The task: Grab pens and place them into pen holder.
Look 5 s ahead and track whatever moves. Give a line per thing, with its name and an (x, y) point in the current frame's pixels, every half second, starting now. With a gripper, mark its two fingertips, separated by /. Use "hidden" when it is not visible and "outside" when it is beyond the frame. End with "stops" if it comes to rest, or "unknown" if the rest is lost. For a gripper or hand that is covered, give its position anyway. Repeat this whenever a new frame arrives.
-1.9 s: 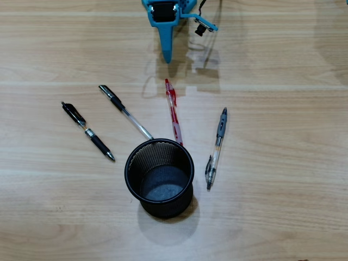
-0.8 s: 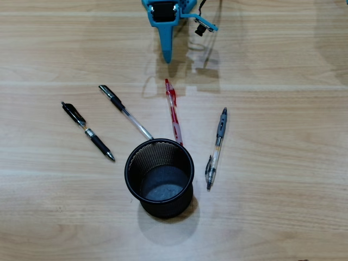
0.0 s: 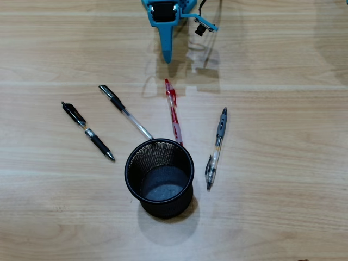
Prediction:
blue robot gripper: (168, 63)/(168, 61) (168, 63)/(168, 61) (167, 61)/(168, 59) (164, 50)/(165, 49) (159, 43)/(161, 43) (149, 44)/(153, 45) (129, 57)/(133, 57) (103, 83)/(109, 81) (89, 104)/(99, 99) (83, 119)/(98, 111) (77, 133)/(96, 123)

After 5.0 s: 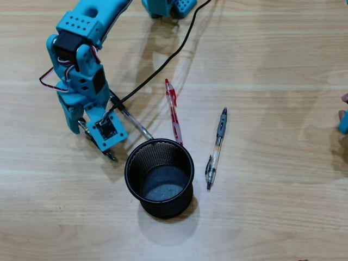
black retractable pen: (88, 131) (88, 131) (92, 128) (101, 120) (109, 89) (144, 82) (175, 96) (188, 114) (179, 138) (171, 162) (162, 186)
blue robot gripper: (77, 133)/(96, 123) (78, 141)/(95, 129) (89, 132)/(96, 128) (97, 128)/(105, 123) (106, 95)/(115, 90) (144, 86)/(151, 82) (173, 100)/(182, 97) (181, 117)/(197, 117) (166, 124)/(183, 124) (151, 130)/(169, 130) (136, 136)/(156, 136)

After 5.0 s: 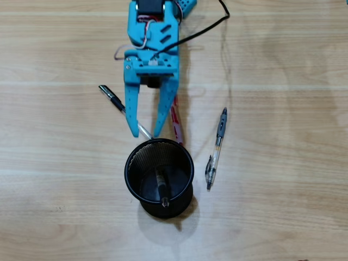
clear pen with black cap: (128, 114) (128, 114) (128, 114) (128, 114) (128, 114) (130, 111) (132, 109) (129, 98) (134, 81) (158, 75) (172, 99)
blue robot gripper: (136, 136)/(156, 136) (133, 114)/(147, 114) (131, 91)/(138, 91) (128, 95)/(135, 94) (119, 109)/(136, 102) (120, 112)/(136, 104) (125, 112)/(136, 105) (124, 102)/(132, 97) (127, 86)/(137, 83) (150, 83)/(161, 81) (164, 108)/(177, 108)

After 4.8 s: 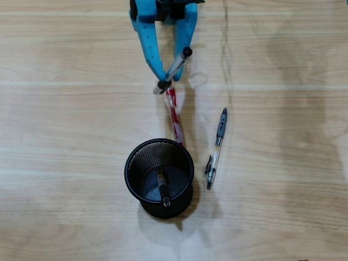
clear pen with black cap: (172, 71) (170, 134) (163, 170) (174, 182) stops
red pen: (175, 114) (175, 114) (175, 114) (175, 114) (175, 114) (175, 114) (175, 114) (175, 114) (175, 114) (175, 111) (172, 106)
blue robot gripper: (163, 80)/(176, 80) (161, 141)/(176, 141) (148, 164)/(167, 163) (148, 151)/(167, 149) (147, 104)/(165, 104) (162, 84)/(177, 82) (169, 93)/(184, 90) (170, 112)/(186, 109) (165, 116)/(180, 112) (169, 113)/(179, 111) (167, 108)/(177, 107)

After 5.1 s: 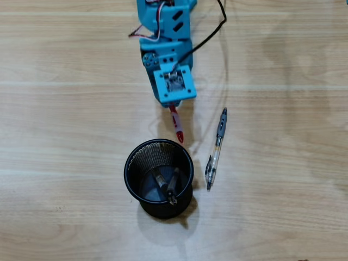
red pen: (171, 104) (167, 85) (165, 97) (163, 131) (161, 169) (164, 177) stops
blue robot gripper: (166, 107)/(177, 105) (158, 87)/(172, 85) (156, 104)/(171, 103) (155, 130)/(171, 129) (154, 157)/(172, 156) (159, 128)/(177, 127) (200, 94)/(211, 94) (241, 94)/(246, 94) (238, 112)/(245, 111) (222, 128)/(233, 126) (207, 143)/(224, 140)

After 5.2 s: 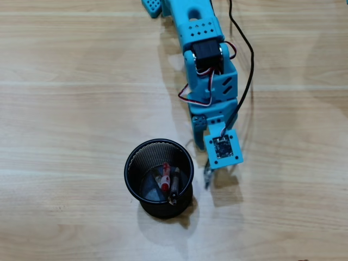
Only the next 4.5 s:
clear pen with gray grip: (215, 148) (218, 149) (218, 146) (206, 127) (194, 109) (160, 120) (141, 145) (143, 160) (145, 181) (144, 180)
blue robot gripper: (202, 150)/(221, 145) (210, 150)/(223, 147) (213, 147)/(222, 145) (197, 130)/(209, 127) (181, 112)/(196, 109) (154, 127)/(169, 127) (135, 149)/(152, 151) (136, 162)/(154, 165) (129, 165)/(158, 165) (146, 115)/(159, 117)

